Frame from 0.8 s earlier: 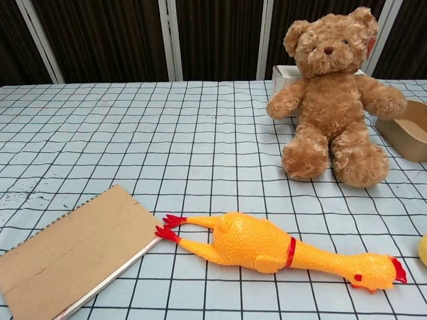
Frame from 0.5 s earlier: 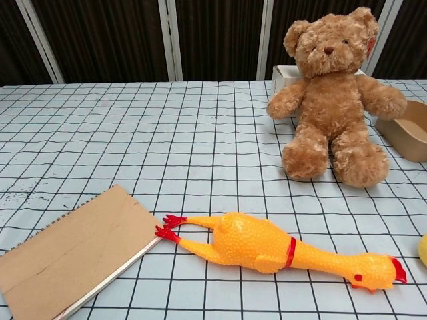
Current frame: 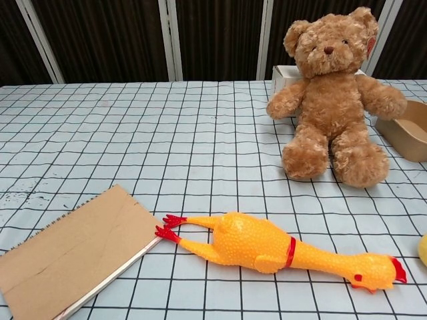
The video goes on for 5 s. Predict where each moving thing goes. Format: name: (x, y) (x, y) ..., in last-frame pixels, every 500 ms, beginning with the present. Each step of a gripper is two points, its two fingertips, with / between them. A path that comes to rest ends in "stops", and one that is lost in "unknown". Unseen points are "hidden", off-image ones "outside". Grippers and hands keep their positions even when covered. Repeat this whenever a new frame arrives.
black gripper with orange fingertip: outside outside (406, 107)/(414, 91) (389, 111)/(397, 89) (377, 108)/(385, 85) (377, 104)/(385, 85) (375, 104)/(384, 89) (370, 95)/(378, 81) (371, 99)/(380, 85) (375, 104)/(383, 90) (376, 105)/(384, 90)

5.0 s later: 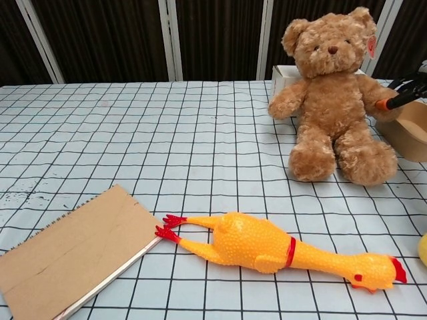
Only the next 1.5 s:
black gripper with orange fingertip: (376, 105)/(384, 90) (377, 103)/(385, 89) (378, 107)/(385, 84) (402, 113)/(408, 88)

